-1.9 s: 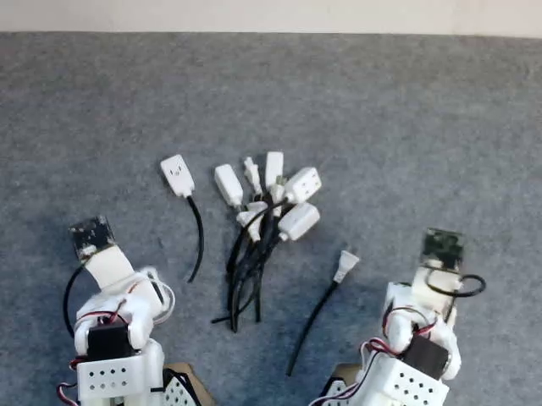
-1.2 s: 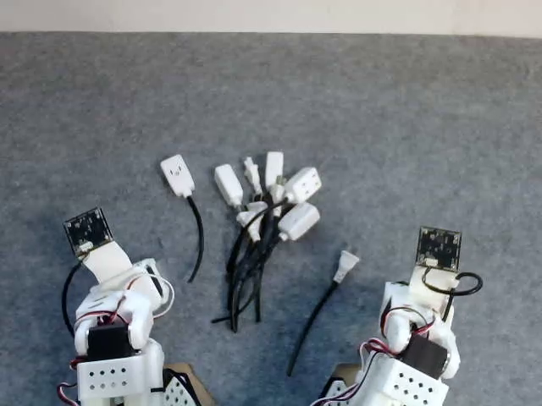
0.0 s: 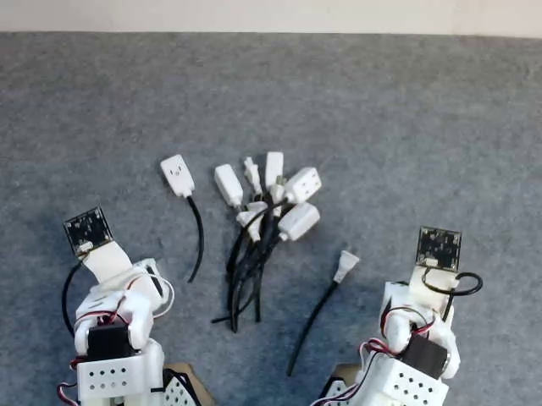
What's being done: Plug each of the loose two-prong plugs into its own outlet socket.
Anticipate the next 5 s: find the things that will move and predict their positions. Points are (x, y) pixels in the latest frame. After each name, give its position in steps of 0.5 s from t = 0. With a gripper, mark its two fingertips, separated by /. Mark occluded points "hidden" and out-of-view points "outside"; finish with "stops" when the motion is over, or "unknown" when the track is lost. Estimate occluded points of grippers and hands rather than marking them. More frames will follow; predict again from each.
white outlet socket with black cord: (178, 177) (178, 177) (178, 177) (178, 177) (178, 177) (178, 177) (178, 177) (165, 174) (142, 176) (150, 174) (153, 173)
left gripper: (138, 273)/(129, 278) (138, 273)/(129, 278) (138, 273)/(129, 278) (150, 267)/(140, 271) (139, 218)/(113, 239) (165, 180)/(130, 190) (193, 173)/(154, 176) (187, 179)/(149, 179) (156, 175)/(127, 180) (133, 186)/(97, 188) (144, 178)/(104, 181)
right gripper: (401, 290)/(410, 293) (401, 290)/(410, 293) (395, 288)/(405, 290) (375, 269)/(385, 269) (364, 276)/(374, 273) (360, 266)/(373, 265) (352, 268)/(369, 268) (347, 272)/(364, 270) stops

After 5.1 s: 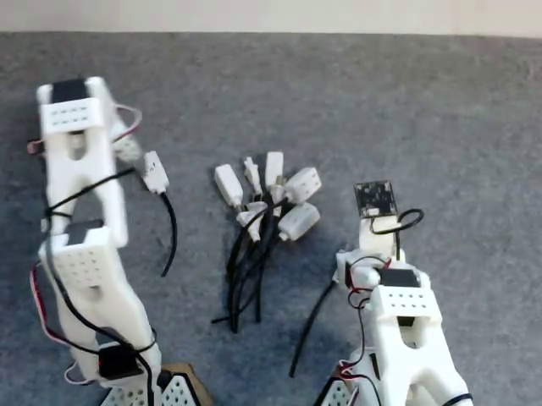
white outlet socket with black cord: (153, 173) (136, 180) (93, 197) (72, 217) (10, 265) (88, 196) (155, 237) (194, 282) (196, 289) (190, 291) (193, 268)
left gripper: (147, 176)/(108, 179) (150, 174)/(114, 183) (108, 194)/(75, 206) (98, 218)/(64, 228) (19, 252)/(2, 275) (106, 195)/(79, 201) (159, 243)/(140, 230) (179, 281)/(162, 254) (163, 261)/(131, 234) (186, 316)/(166, 268) (194, 307)/(176, 258)

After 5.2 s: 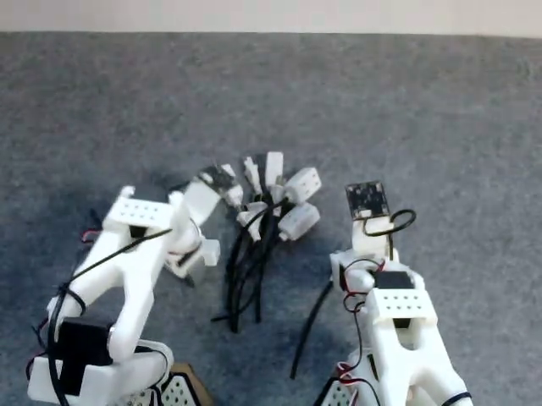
white outlet socket with black cord: (196, 253) (195, 261) (204, 266) (191, 250) (170, 227) (147, 210) (133, 207) (133, 207) (133, 207) (131, 205) (122, 197)
left gripper: (193, 287)/(174, 243) (200, 274)/(183, 241) (206, 282)/(199, 252) (205, 266)/(190, 236) (194, 236)/(168, 212) (167, 202)/(137, 194) (145, 183)/(115, 184) (134, 167)/(105, 164) (141, 203)/(113, 188) (136, 206)/(111, 193) (118, 186)/(98, 188)
right gripper: (340, 272)/(357, 270) (340, 272)/(357, 270) (340, 272)/(357, 270) (340, 272)/(357, 270) (340, 272)/(357, 270) (340, 272)/(357, 270) (340, 272)/(357, 269) (338, 270)/(355, 268) (336, 255)/(352, 255) (336, 252)/(349, 252) (335, 252)/(348, 252)

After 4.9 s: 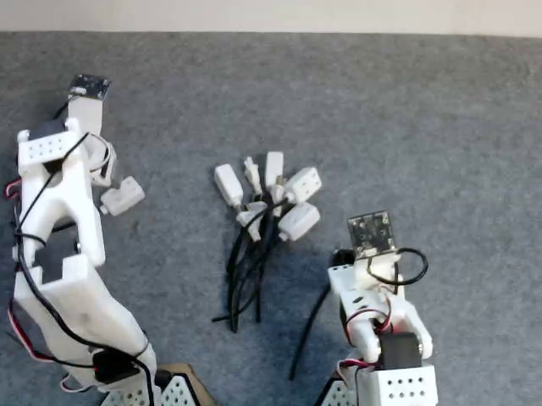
white outlet socket with black cord: (122, 197) (124, 201) (132, 211) (135, 207) (157, 217) (157, 217) (150, 216) (134, 207) (121, 194) (111, 190) (107, 190)
left gripper: (118, 186)/(97, 188) (127, 196)/(103, 192) (154, 223)/(120, 201) (132, 197)/(101, 188) (111, 202)/(79, 192) (173, 231)/(138, 206) (176, 236)/(141, 209) (147, 218)/(116, 197) (120, 197)/(94, 184) (108, 188)/(81, 177) (128, 200)/(97, 182)

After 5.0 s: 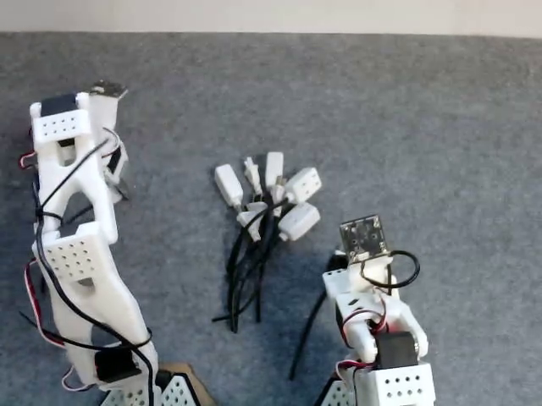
white outlet socket with black cord: (107, 190) (108, 192) (144, 206) (188, 217) (181, 243) (172, 233) (175, 240) (180, 241) stops
left gripper: (128, 200)/(97, 182) (130, 200)/(99, 183) (159, 213)/(135, 195) (202, 227)/(179, 207) (191, 255)/(173, 231) (177, 246)/(165, 221) (184, 257)/(169, 229) (193, 258)/(171, 226) (189, 219)/(164, 211) (174, 198)/(150, 211) (155, 195)/(141, 210)
right gripper: (329, 258)/(342, 257) (329, 258)/(342, 257) (329, 258)/(342, 257) (329, 272)/(343, 270) (329, 281)/(345, 277) (329, 283)/(346, 278) (329, 283)/(346, 278) (331, 282)/(348, 277) (334, 278)/(352, 275) (338, 267)/(361, 270) (323, 272)/(350, 281)

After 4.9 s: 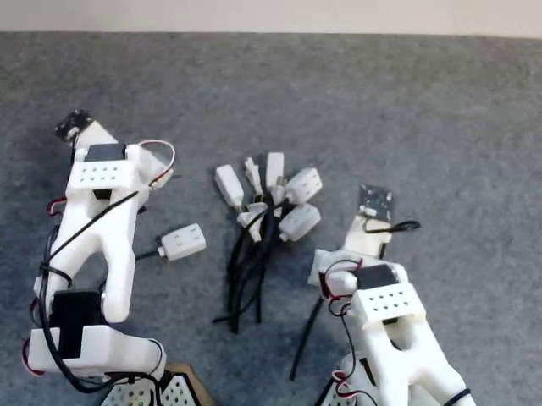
white two-prong plug with black cord: (338, 269) (338, 269) (338, 269) (346, 271) (336, 273) (327, 275) (320, 279) (318, 290) (318, 291) (311, 281) (286, 254)
left gripper: (155, 195)/(141, 211) (155, 195)/(142, 209) (155, 197)/(142, 213) (155, 197)/(142, 213) (155, 197)/(142, 213) (155, 198)/(142, 214) (155, 198)/(142, 214) (155, 198)/(143, 215) (157, 199)/(143, 215) (163, 184)/(146, 198) (194, 140)/(165, 155)
right gripper: (324, 272)/(350, 280) (322, 271)/(351, 284) (321, 270)/(350, 283) (335, 270)/(354, 278) (328, 275)/(344, 275) (321, 280)/(333, 271) (315, 287)/(325, 271) (313, 298)/(324, 283) (313, 299)/(324, 284) (307, 289)/(318, 274) (279, 261)/(291, 246)

